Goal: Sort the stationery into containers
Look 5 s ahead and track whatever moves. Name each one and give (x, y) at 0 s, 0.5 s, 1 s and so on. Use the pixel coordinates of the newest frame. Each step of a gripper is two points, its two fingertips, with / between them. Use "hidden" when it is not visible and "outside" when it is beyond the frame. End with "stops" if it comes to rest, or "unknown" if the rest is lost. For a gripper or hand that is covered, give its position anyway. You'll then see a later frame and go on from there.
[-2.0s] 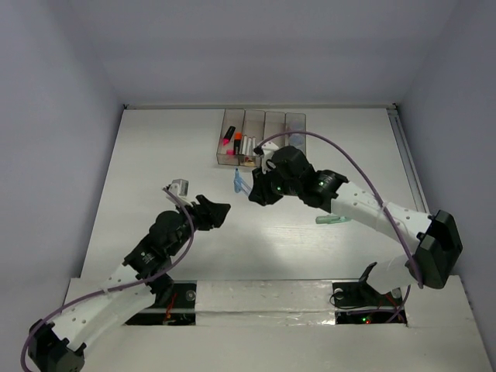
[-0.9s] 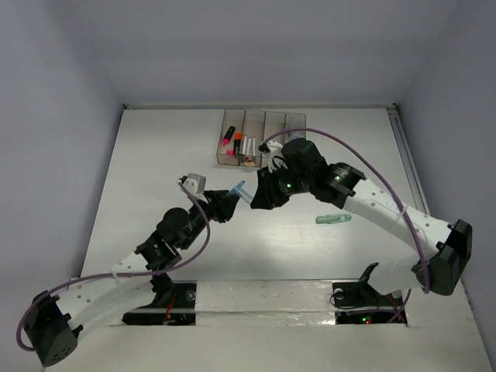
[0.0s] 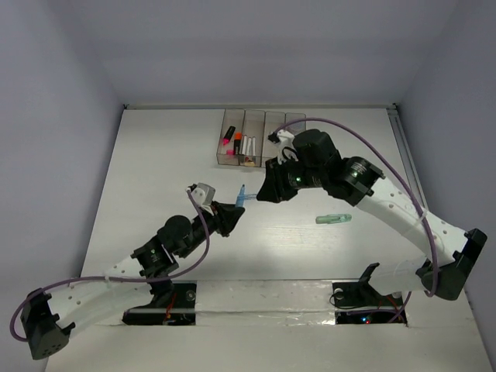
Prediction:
blue translucent utility knife: (244, 197) (250, 200) (253, 202) (253, 204) (252, 207) (252, 208) (247, 209) (245, 208) (265, 177) (277, 138) (273, 152)
robot's left gripper: (240, 206)/(243, 207) (247, 213)/(251, 215) (250, 216)/(253, 219) (249, 217)/(252, 219) (250, 219)/(254, 221) (249, 215)/(253, 217) (247, 214)/(250, 216) (244, 213)/(247, 215) (250, 196)/(265, 204) (242, 213)/(259, 221) (251, 219)/(269, 229)
robot's right gripper: (259, 193)/(264, 191) (255, 180)/(260, 178) (255, 180)/(259, 178) (256, 183)/(260, 181) (252, 190)/(256, 188) (252, 197)/(256, 195) (245, 201)/(249, 198) (243, 197)/(247, 196) (263, 163)/(268, 163) (276, 126)/(281, 127) (277, 126)/(289, 127)

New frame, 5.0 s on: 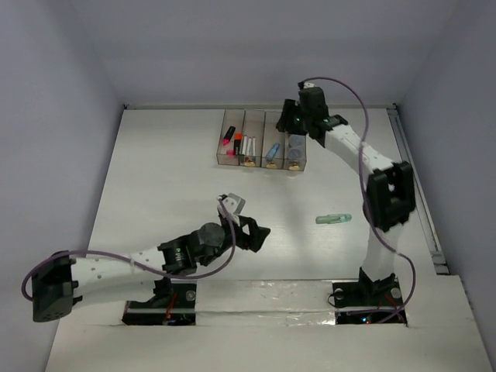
green translucent utility knife: (333, 219) (333, 219) (333, 219) (336, 219) (337, 218) (327, 212) (305, 204) (302, 200) stops
robot's left gripper: (251, 219)/(269, 229) (299, 217)/(312, 229) (308, 209)/(319, 223) (316, 212)/(325, 226) (325, 217)/(329, 224) (310, 217)/(312, 221) (298, 205)/(302, 208) (294, 200)/(298, 204) (295, 202)/(298, 206) (294, 203)/(300, 208) (285, 209)/(293, 210)
robot's right gripper: (277, 126)/(289, 127) (335, 175)/(335, 175) (339, 178)/(343, 178) (337, 177)/(340, 178) (337, 178)/(340, 178) (333, 182)/(343, 184) (310, 196)/(328, 201) (304, 196)/(308, 197) (302, 196)/(304, 197) stops

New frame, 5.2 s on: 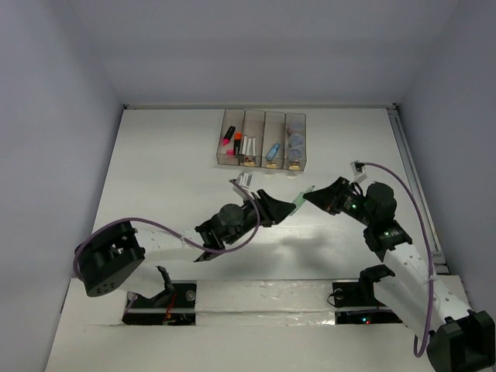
robot's left gripper: (288, 205)/(294, 204) (298, 210)/(302, 207) (298, 209)/(302, 207) (299, 207)/(303, 205) (300, 208)/(304, 206) (299, 207)/(303, 205) (297, 205)/(303, 202) (299, 205)/(304, 202) (301, 207)/(304, 205) (299, 205)/(301, 204) (277, 185)/(278, 185)
robot's right gripper: (304, 194)/(305, 195) (306, 195)/(307, 195) (307, 195)/(308, 196) (307, 196)/(309, 196) (308, 197)/(309, 197) (308, 198)/(310, 198) (308, 201)/(309, 202) (308, 202)/(309, 203) (307, 204)/(308, 205) (307, 203)/(308, 203) (301, 206)/(311, 207)

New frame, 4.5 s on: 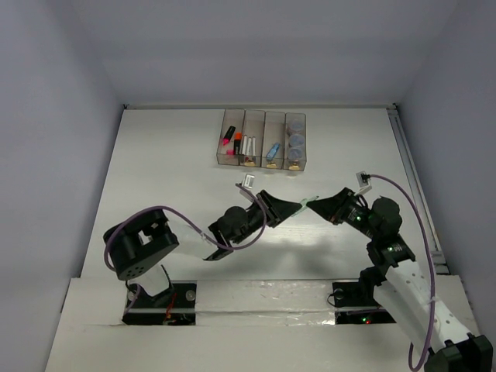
green translucent utility knife: (305, 205) (294, 196) (284, 187) (294, 197) (301, 203) (302, 205) (304, 206) (305, 209) (308, 205) (311, 198) (312, 200)
robot's left gripper: (299, 205)/(301, 204) (277, 185)/(278, 185) (276, 189)/(276, 190) (290, 200)/(291, 201) (294, 204)/(294, 204) (295, 205)/(296, 206) (297, 207)/(298, 208) (297, 209)/(299, 209) (294, 190)/(294, 191) (299, 191)/(300, 192) (305, 200)/(306, 201)
robot's right gripper: (307, 203)/(309, 203) (301, 206)/(311, 207) (294, 203)/(296, 211) (288, 196)/(285, 210) (287, 191)/(283, 203) (285, 193)/(283, 201) (285, 193)/(281, 203) (287, 190)/(281, 203) (289, 184)/(282, 196) (294, 176)/(283, 191) (298, 174)/(285, 188)

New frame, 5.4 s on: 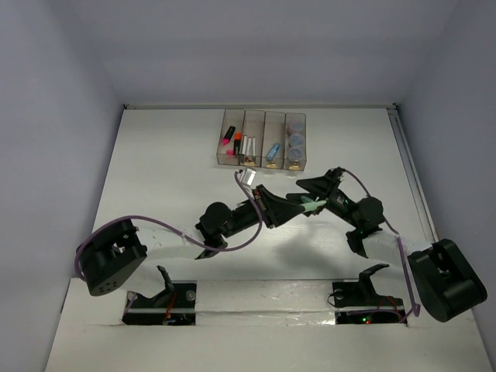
robot's left gripper: (303, 204)/(304, 206) (296, 205)/(297, 206) (293, 204)/(294, 205) (293, 203)/(294, 205) (293, 203)/(294, 205) (292, 205)/(293, 206) (290, 205)/(292, 207) (290, 205)/(292, 206) (293, 208)/(294, 208) (295, 209)/(296, 210) (300, 208)/(301, 209)
robot's right gripper: (297, 180)/(287, 192) (303, 184)/(294, 190) (302, 185)/(297, 188) (302, 184)/(301, 186) (303, 184)/(303, 186) (305, 184)/(305, 186) stops

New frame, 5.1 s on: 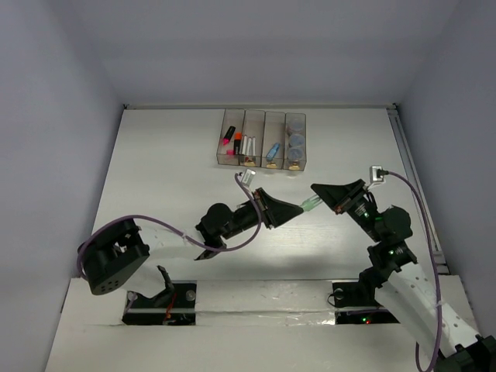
green translucent utility knife: (312, 203) (314, 202) (315, 194) (307, 193) (290, 194) (287, 192) (287, 195) (291, 195) (291, 191) (288, 181) (280, 167)
robot's left gripper: (302, 207)/(303, 208) (307, 208)/(308, 209) (313, 204)/(314, 205) (305, 202)/(306, 203) (290, 201)/(291, 202) (286, 202)/(287, 204) (287, 205)/(288, 206) (291, 200)/(292, 202) (291, 198)/(292, 199) (285, 189)/(286, 190) (246, 182)/(258, 195)
robot's right gripper: (310, 185)/(310, 185) (309, 182)/(310, 182) (295, 190)/(296, 190) (283, 191)/(292, 190) (280, 182)/(292, 181) (280, 183)/(287, 180) (284, 182)/(285, 181) (291, 182)/(292, 181) (287, 180)/(288, 179) (285, 168)/(287, 168) (280, 142)/(282, 142)

